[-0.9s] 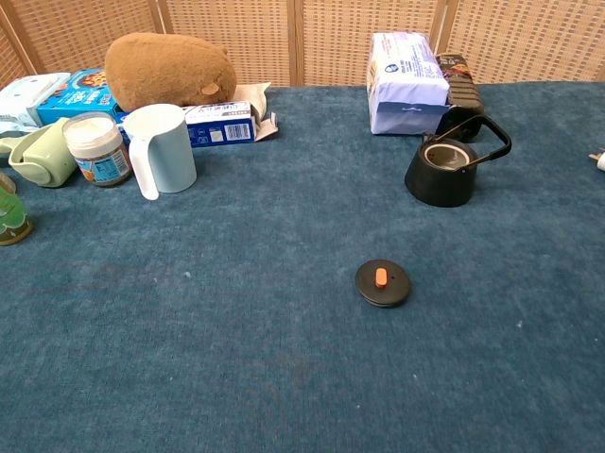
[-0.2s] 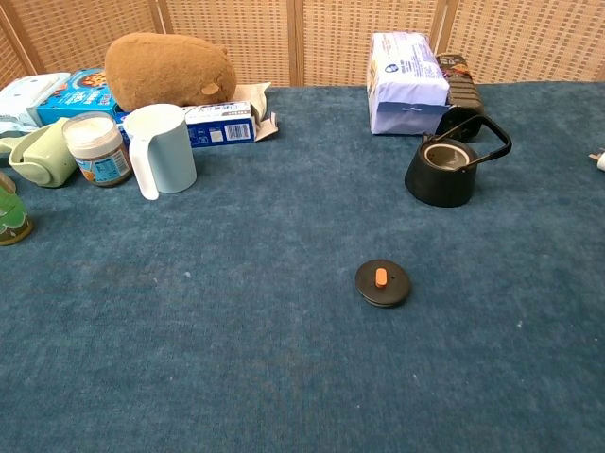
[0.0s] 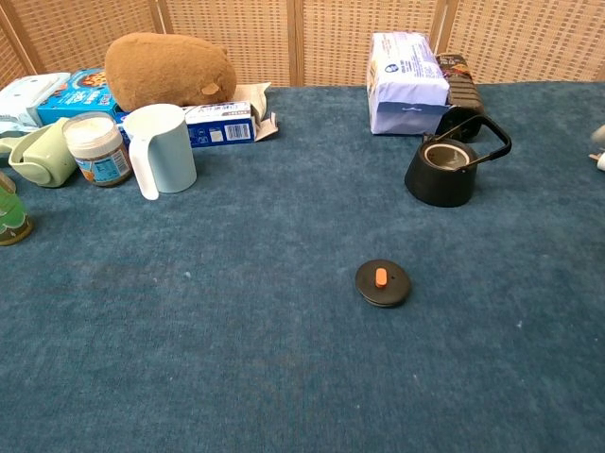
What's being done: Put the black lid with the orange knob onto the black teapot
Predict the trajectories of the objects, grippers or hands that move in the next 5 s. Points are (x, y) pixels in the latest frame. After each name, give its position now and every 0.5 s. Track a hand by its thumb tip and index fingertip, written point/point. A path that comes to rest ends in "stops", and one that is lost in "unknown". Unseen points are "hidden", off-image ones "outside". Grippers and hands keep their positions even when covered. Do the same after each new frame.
black lid with orange knob: (383, 282) (383, 282) (383, 282) (383, 282) (383, 282) (383, 282) (385, 287) (380, 281) (387, 237) (406, 161) (435, 129)
five-fingered robot hand: (603, 260)/(593, 139) (501, 297)/(429, 207) (433, 303)/(372, 230) (424, 305)/(367, 241) (416, 310)/(364, 249) (410, 309)/(364, 255) (406, 309)/(372, 263) (401, 303)/(366, 256) (406, 261)/(374, 212) (421, 184)/(398, 139) (446, 147)/(431, 110)

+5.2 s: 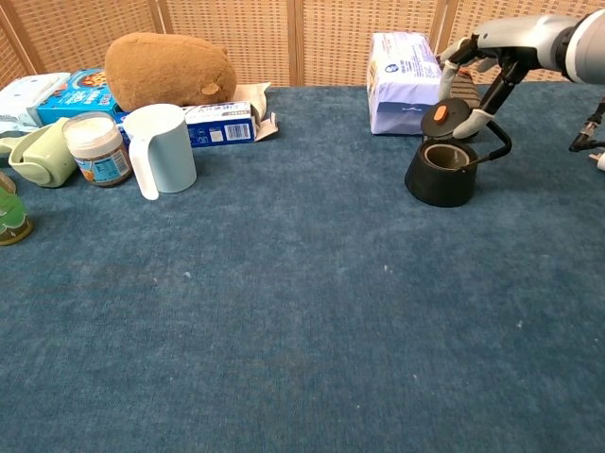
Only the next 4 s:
black lid with orange knob: (445, 118) (451, 132) (454, 143) (452, 150) (452, 150) (452, 150) (451, 151) stops
five-fingered robot hand: (455, 135)/(442, 100) (460, 148)/(447, 116) (464, 159)/(450, 127) (468, 157)/(450, 117) (466, 140)/(445, 84) (459, 131)/(443, 73) (461, 143)/(445, 86) (462, 146)/(446, 89) (462, 128)/(441, 63)

